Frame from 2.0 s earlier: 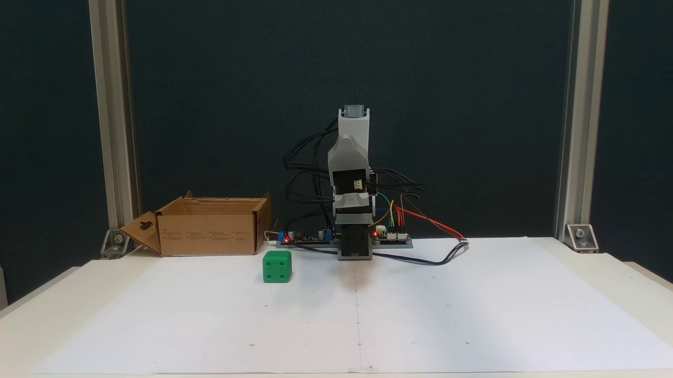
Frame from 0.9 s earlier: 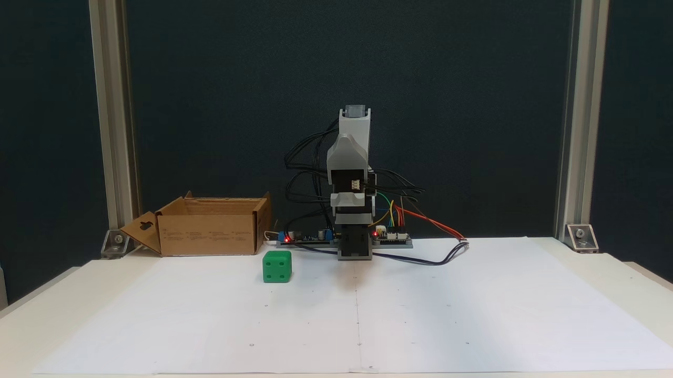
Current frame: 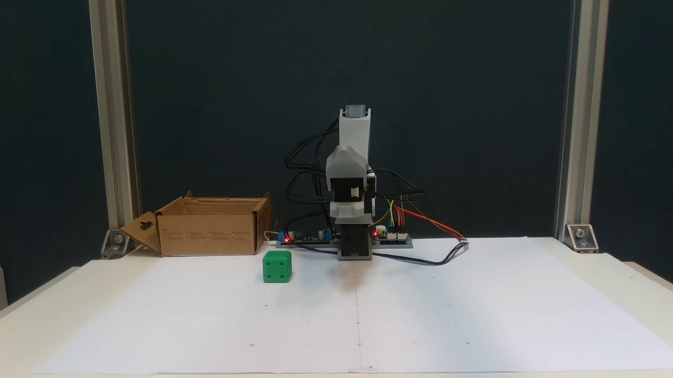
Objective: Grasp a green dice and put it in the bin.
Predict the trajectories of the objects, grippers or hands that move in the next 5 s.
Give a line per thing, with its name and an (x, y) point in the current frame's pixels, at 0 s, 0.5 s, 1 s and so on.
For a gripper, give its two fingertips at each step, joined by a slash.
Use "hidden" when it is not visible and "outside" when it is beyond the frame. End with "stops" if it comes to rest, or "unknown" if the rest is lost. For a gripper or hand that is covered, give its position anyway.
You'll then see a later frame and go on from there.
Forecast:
grey robot gripper: (343, 149)/(344, 211) (342, 206)/(344, 258) (344, 229)/(347, 220) (317, 186)/(336, 192) (294, 189)/(315, 190) (275, 194)/(296, 194) (260, 202)/(278, 202) (280, 217)/(293, 213) (277, 226)/(288, 224) (281, 234)/(291, 230) (281, 245)/(290, 239)

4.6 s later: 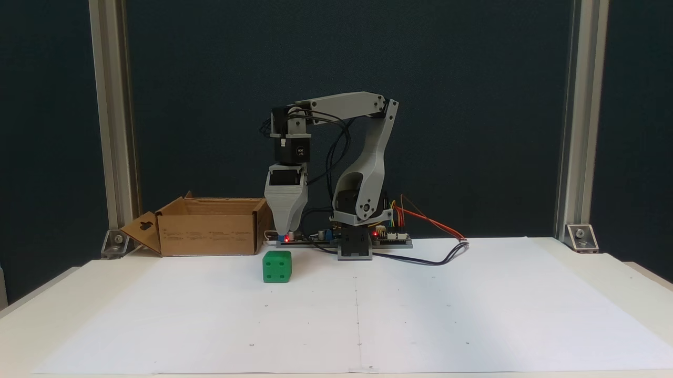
green dice: (277, 267) (277, 267) (277, 267) (277, 267) (277, 267) (277, 267) (277, 267) (277, 267) (276, 248) (275, 229) (277, 193)
grey robot gripper: (283, 235)/(292, 231) (280, 247)/(289, 241) (277, 259)/(287, 252) (275, 267)/(285, 258) (273, 271)/(284, 262) (271, 274)/(283, 266) (267, 284)/(282, 272) (269, 285)/(283, 272) (266, 264)/(282, 254) (262, 244)/(282, 236) (260, 205)/(284, 202)

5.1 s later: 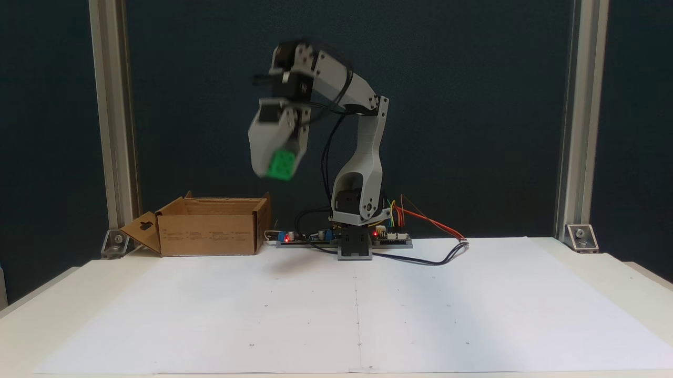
green dice: (280, 164) (242, 167) (216, 174) (223, 193) hidden hidden hidden hidden hidden hidden hidden
grey robot gripper: (260, 175)/(287, 175) (221, 174)/(252, 180) (196, 179)/(229, 187) (206, 195)/(236, 201) (179, 163)/(219, 186) (220, 101)/(250, 149) (383, 94)/(384, 152) (361, 174)/(360, 229) (356, 157)/(355, 221) (348, 122)/(349, 186) (349, 140)/(350, 201)

